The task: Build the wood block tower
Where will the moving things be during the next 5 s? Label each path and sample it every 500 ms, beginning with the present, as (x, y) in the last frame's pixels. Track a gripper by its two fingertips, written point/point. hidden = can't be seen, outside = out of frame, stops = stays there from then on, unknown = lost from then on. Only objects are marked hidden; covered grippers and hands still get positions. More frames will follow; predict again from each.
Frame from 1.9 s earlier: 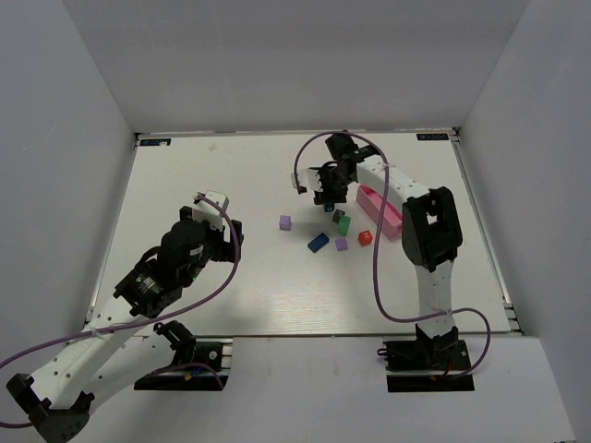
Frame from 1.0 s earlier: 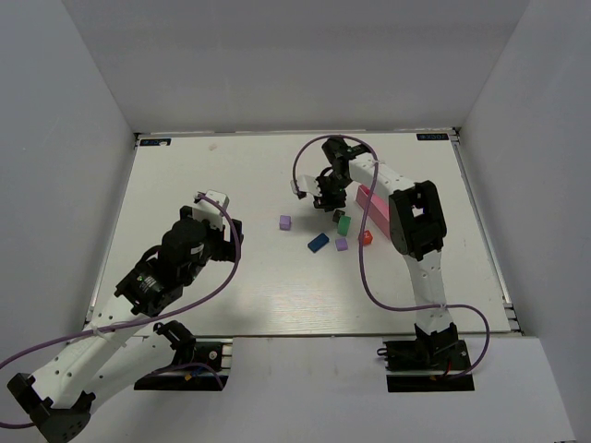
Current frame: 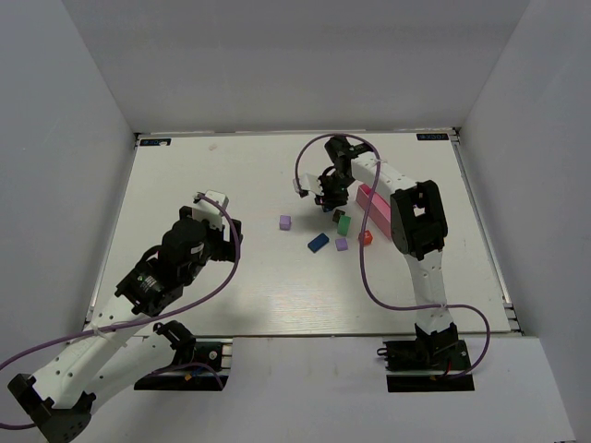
small dark blue cube: (327, 207) (316, 214) (305, 219) (299, 222) stops
robot's right gripper: (329, 208)/(327, 200) (316, 217)/(315, 209) (306, 221)/(306, 212) (301, 224)/(301, 216) (300, 224)/(301, 215) (299, 226)/(299, 217) (299, 230)/(299, 213) (303, 238)/(304, 214) (316, 223)/(321, 196) (343, 222)/(350, 197) (360, 235)/(359, 224)

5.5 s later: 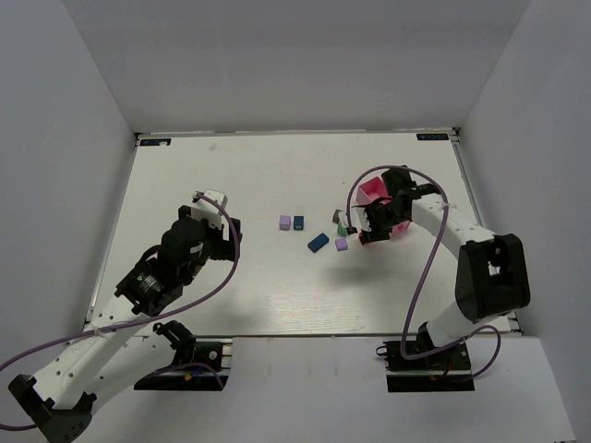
red cube: (365, 237) (365, 237) (365, 237) (365, 237) (363, 232) (346, 220) (317, 217) (314, 217) (313, 219) stops
robot's right gripper: (364, 238)/(360, 222) (366, 242)/(361, 226) (368, 242)/(362, 227) (368, 243)/(363, 229) (368, 243)/(365, 234) (346, 220)/(344, 210) (316, 219)/(316, 210) (314, 221)/(315, 213) (313, 221)/(314, 213) (313, 224)/(313, 216) (312, 226)/(312, 218)

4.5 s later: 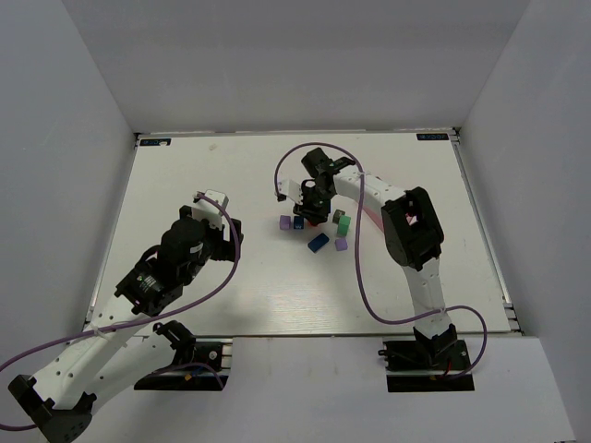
robot's right gripper: (313, 224)/(313, 216) (312, 226)/(312, 218) (312, 227)/(312, 219) (313, 237)/(313, 214) (316, 238)/(315, 215) (315, 218)/(317, 191) (316, 227)/(315, 212) (316, 230)/(313, 212) (316, 233)/(313, 216) (314, 229)/(312, 214) (313, 229)/(312, 214)

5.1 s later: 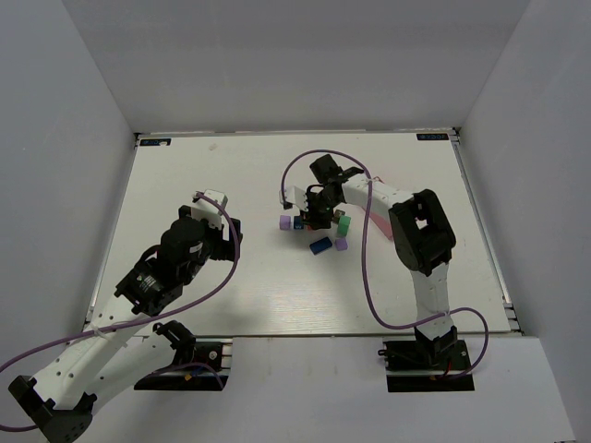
robot's right gripper: (313, 229)/(312, 215) (313, 227)/(313, 214) (313, 227)/(313, 214) (313, 227)/(313, 213) (314, 231)/(313, 207) (322, 224)/(322, 198) (325, 241)/(320, 223) (324, 251)/(318, 238) stops

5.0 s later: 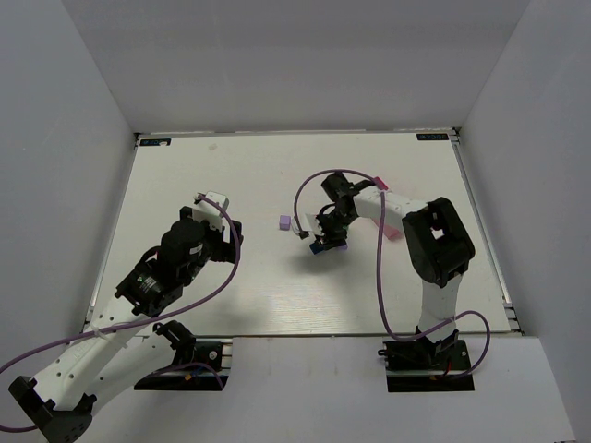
dark blue rectangular block: (320, 246) (318, 243) (310, 234) (303, 226) (295, 217) stops
robot's right gripper: (325, 249)/(320, 237) (324, 249)/(320, 241) (316, 243)/(313, 234) (301, 220)/(301, 211) (297, 221)/(297, 213) (295, 222)/(296, 213) (295, 223)/(295, 214) (295, 223)/(295, 215) (295, 228)/(296, 209) (296, 231)/(296, 207) (307, 222)/(312, 194)

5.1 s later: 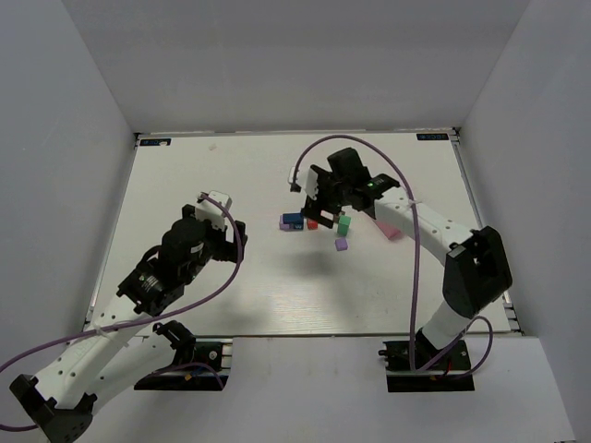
small purple cube: (341, 244) (341, 244) hidden (341, 244) (341, 244) (341, 244) (333, 236) (316, 217) (311, 211) stops
robot's left gripper: (215, 225)/(246, 236) (256, 222)/(257, 222) (255, 208)/(277, 221) (255, 210)/(278, 224) (253, 208)/(276, 221) (251, 207)/(274, 221) (248, 206)/(271, 219) (239, 205)/(264, 217) stops
robot's right gripper: (312, 219)/(319, 191) (339, 212)/(341, 209) (347, 263)/(342, 247) (341, 249)/(336, 233) (341, 250)/(336, 235) (342, 250)/(338, 238) (335, 246)/(332, 238) (314, 218)/(313, 210) stops

